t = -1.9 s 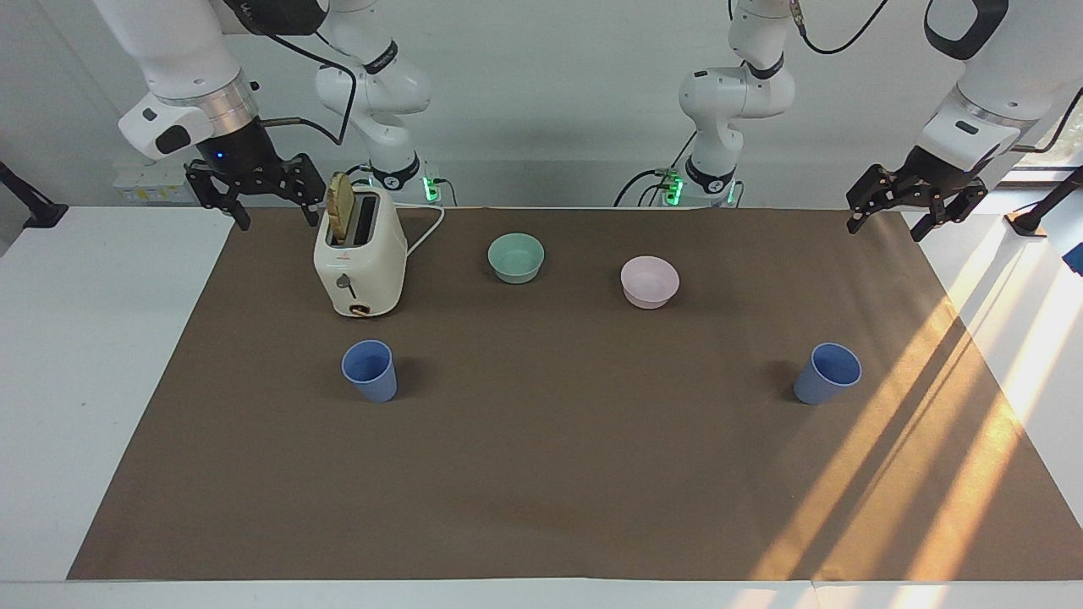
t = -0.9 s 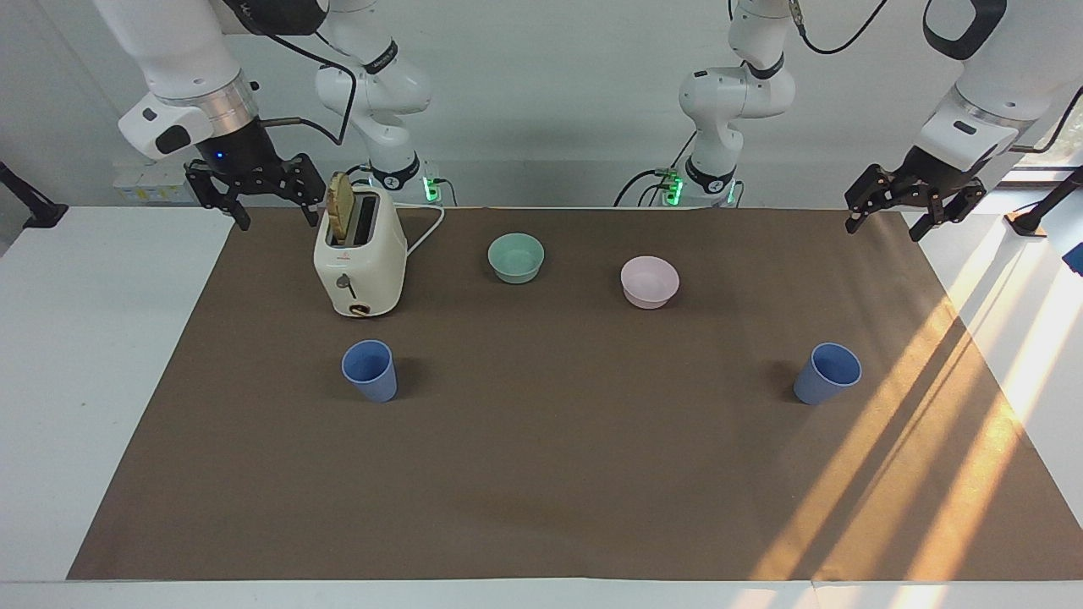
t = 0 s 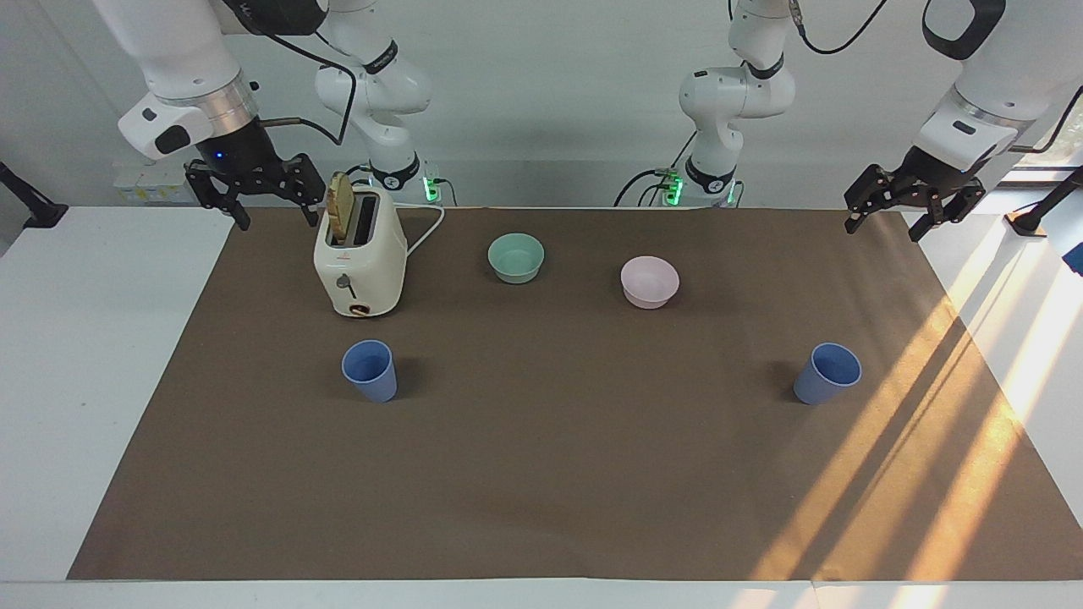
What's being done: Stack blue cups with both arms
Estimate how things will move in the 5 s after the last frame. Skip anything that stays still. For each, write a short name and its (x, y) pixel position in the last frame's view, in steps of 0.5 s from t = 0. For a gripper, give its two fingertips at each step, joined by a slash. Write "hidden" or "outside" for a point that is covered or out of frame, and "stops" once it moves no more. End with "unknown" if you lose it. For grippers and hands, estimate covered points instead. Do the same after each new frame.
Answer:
blue cup: (828, 372) (828, 372) (828, 372) (828, 372) (828, 372) (828, 372) (828, 372) (828, 372) (826, 372) (778, 357) (650, 343)
robot's left gripper: (854, 230)/(914, 236) (854, 231)/(914, 237) (855, 232)/(916, 238) (857, 234)/(918, 240) (859, 270)/(920, 276) (857, 324)/(914, 330) (848, 360)/(901, 365) (839, 371)/(886, 375) (850, 375)/(853, 375) (808, 358)/(811, 359) (662, 345)/(665, 345)

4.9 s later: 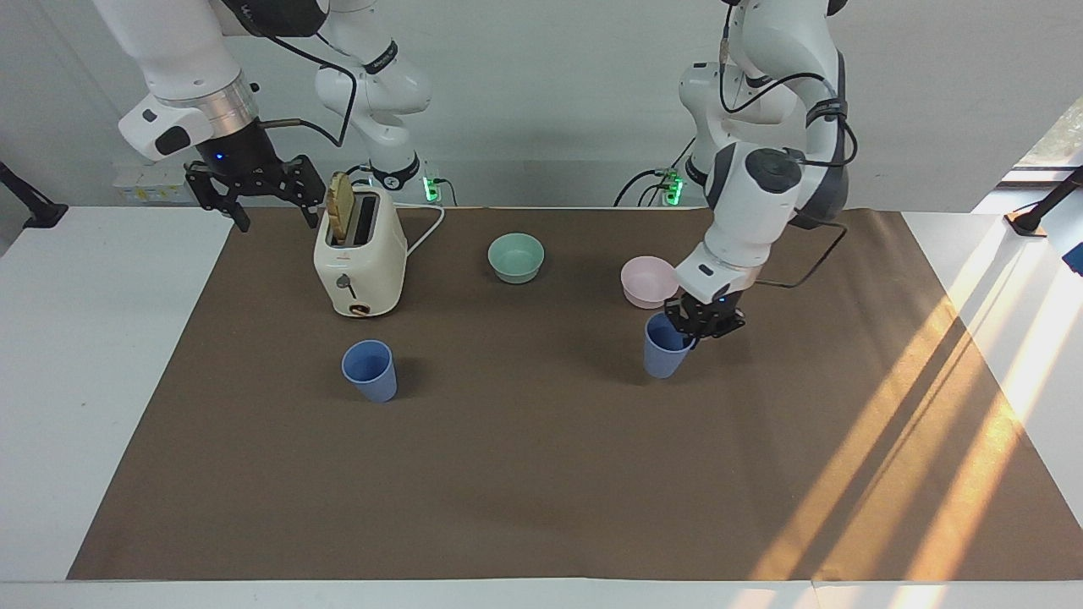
blue cup: (667, 345) (597, 337) stops
blue cup: (371, 370) (371, 370) (371, 370) (371, 371) (367, 373) (371, 373) (375, 356) (376, 328) (448, 300) (564, 274) (601, 288)
robot's left gripper: (688, 348)/(691, 348) (613, 337)/(619, 337) (612, 328)/(654, 330) (753, 289)/(809, 295) (852, 242)/(913, 247) (851, 241)/(913, 247) (845, 231)/(906, 237) stops
robot's right gripper: (248, 227)/(312, 224) (251, 231)/(314, 227) (278, 283)/(337, 279) (301, 349)/(354, 346) (322, 380)/(358, 377) (344, 379)/(347, 379) (356, 363)/(359, 363) (347, 329)/(351, 328) (416, 301)/(419, 301) (546, 269)/(549, 268) (586, 293)/(589, 293)

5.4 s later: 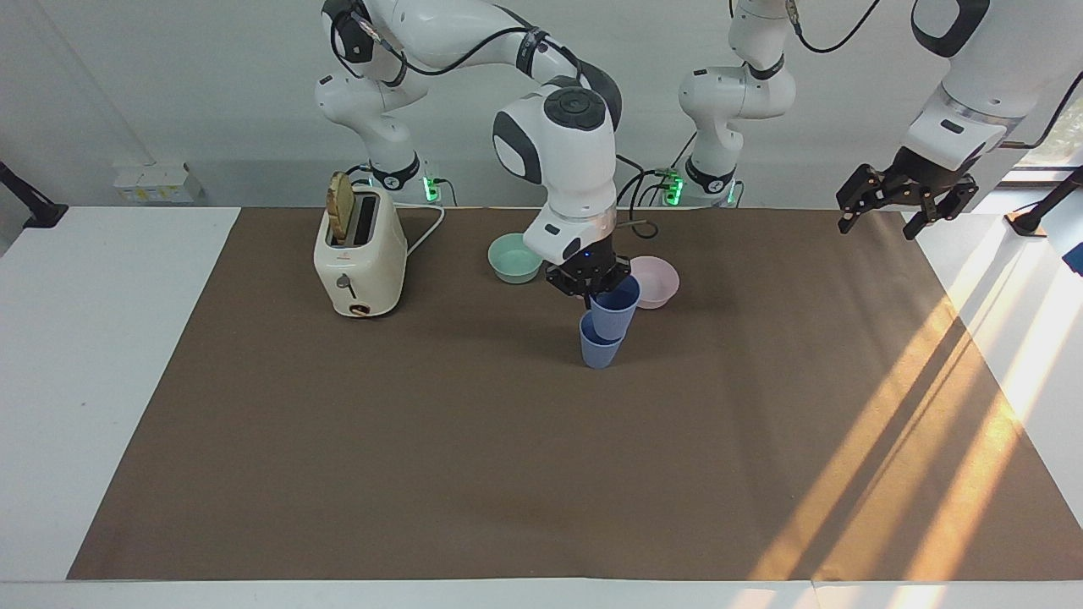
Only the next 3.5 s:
blue cup: (613, 306) (612, 310) (607, 323) (602, 332) stops
robot's right gripper: (587, 306)/(590, 305) (587, 310)/(590, 309) (586, 310)/(589, 310) (558, 314)/(597, 312) (431, 282)/(491, 279) (315, 236)/(383, 233) (253, 228)/(320, 229) (257, 227)/(323, 227)

